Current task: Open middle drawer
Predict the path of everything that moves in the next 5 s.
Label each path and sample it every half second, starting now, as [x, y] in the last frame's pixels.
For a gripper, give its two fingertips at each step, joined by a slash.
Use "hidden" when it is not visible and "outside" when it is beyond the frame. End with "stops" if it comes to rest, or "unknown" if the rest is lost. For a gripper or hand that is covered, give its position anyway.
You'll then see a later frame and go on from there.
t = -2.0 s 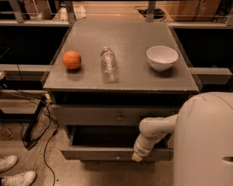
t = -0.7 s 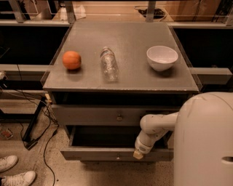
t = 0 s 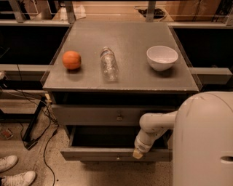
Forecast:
robot gripper: [135, 154]/[136, 151] [136, 154]/[136, 151] [136, 154]/[137, 151] [137, 154]/[137, 151] [137, 154]/[138, 151] [138, 154]/[138, 151] [137, 156]/[138, 150] [136, 160]/[139, 148] [134, 169]/[141, 143] [138, 172]/[145, 145] [143, 175]/[150, 148]

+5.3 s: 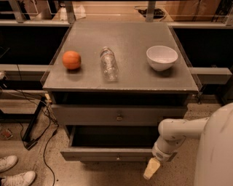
robot gripper: [146, 178]/[154, 150] [148, 178]/[156, 150] [148, 177]/[155, 149] [149, 178]/[156, 149] [149, 177]/[156, 149] [149, 177]/[157, 148] [149, 174]/[157, 146] [149, 173]/[157, 145] [150, 173]/[157, 145] [151, 170]/[157, 146] [152, 164]/[156, 149]

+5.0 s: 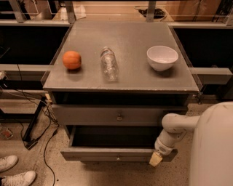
robot gripper: [152, 164]/[156, 149] [154, 158]/[155, 153] [154, 156]/[154, 154] [154, 156]/[154, 153] [154, 155]/[155, 153] [155, 155]/[155, 153] [155, 155]/[156, 153] stops

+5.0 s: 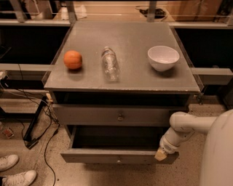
robot gripper: [157, 156]/[158, 153] [157, 156]/[158, 153] [157, 156]/[157, 153] [156, 158]/[158, 152] [154, 164]/[159, 149] [153, 170]/[161, 143] [152, 170]/[160, 143] [151, 170]/[160, 143] [151, 170]/[159, 143] [150, 170]/[159, 143] [151, 173]/[159, 145]

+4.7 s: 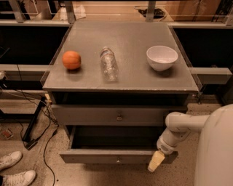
robot gripper: [150, 171]/[159, 144] [151, 173]/[158, 146] [150, 176]/[158, 147] [150, 177]/[157, 148] [150, 177]/[158, 148] [151, 177]/[159, 148] [151, 176]/[159, 147] [152, 176]/[160, 147] [153, 176]/[161, 148] [154, 177]/[162, 148] [154, 174]/[161, 151]

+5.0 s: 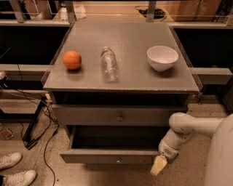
robot gripper: [154, 174]/[161, 151] [156, 165]/[158, 156] [156, 161]/[157, 159] [157, 160]/[157, 159] [157, 158]/[157, 157] [157, 156]/[157, 155] [156, 154]/[157, 153] [155, 153]/[156, 151] [155, 153]/[156, 151] [154, 159]/[158, 147] [154, 164]/[160, 142]

